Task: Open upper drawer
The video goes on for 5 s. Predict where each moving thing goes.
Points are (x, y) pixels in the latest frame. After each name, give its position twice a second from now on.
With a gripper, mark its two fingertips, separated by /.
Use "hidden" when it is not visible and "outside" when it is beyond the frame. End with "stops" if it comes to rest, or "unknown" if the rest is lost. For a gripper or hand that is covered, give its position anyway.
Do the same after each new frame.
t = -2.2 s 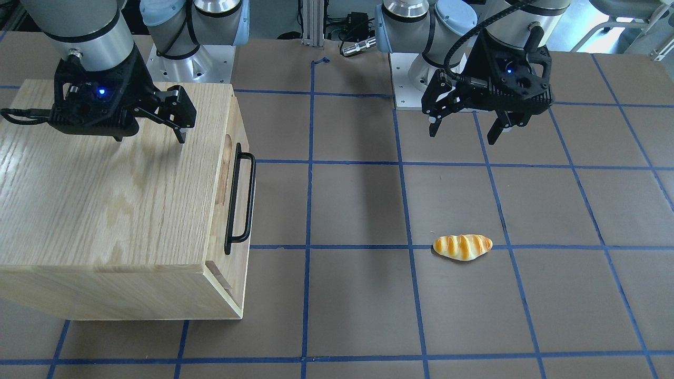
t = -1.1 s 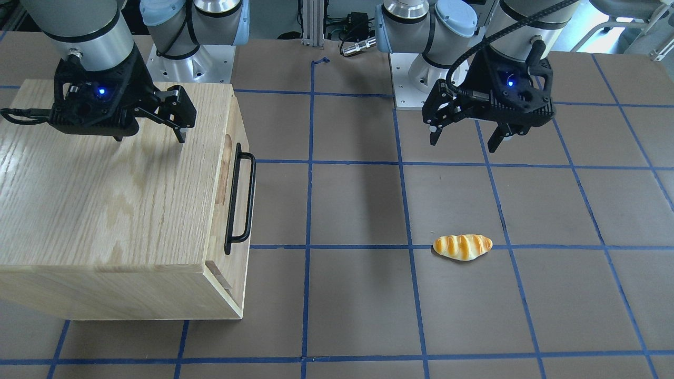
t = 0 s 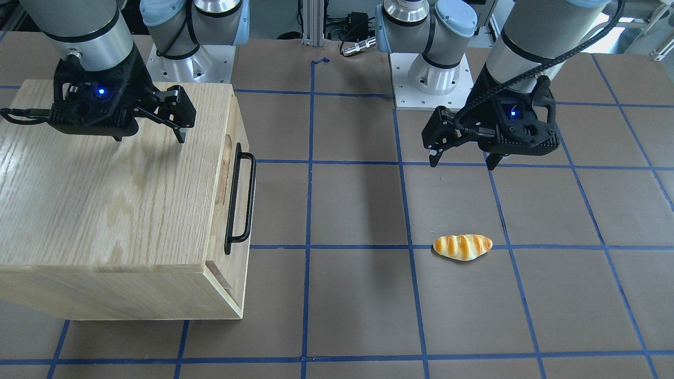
upper wooden drawer with black handle: (154, 196) (154, 196) (154, 196) (154, 196) (154, 196) (154, 196) (156, 196) (158, 196) (162, 196) (166, 196) (171, 196)
robot's left gripper: (487, 162)/(434, 161) (457, 177)/(405, 177) (367, 194)/(317, 192) (314, 192)/(266, 188) (300, 194)/(254, 189) (293, 195)/(247, 190) (294, 198)/(249, 193) (299, 198)/(253, 192) (303, 201)/(257, 195) (302, 201)/(256, 195) (307, 204)/(262, 198)

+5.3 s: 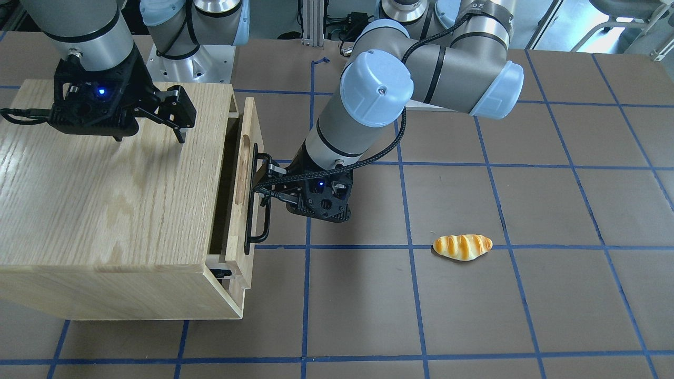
upper wooden drawer with black handle: (174, 196) (194, 196) (215, 196) (236, 196) (254, 196) (272, 196) (280, 196) stops
robot's left gripper: (315, 207)/(270, 200) (331, 210)/(286, 203) (350, 213)/(305, 206) (370, 210)/(326, 203) (390, 209)/(347, 202) (410, 206)/(367, 199) (436, 191)/(389, 186) (488, 144)/(434, 141) (494, 127)/(438, 124) (497, 124)/(440, 121) (500, 123)/(443, 121)

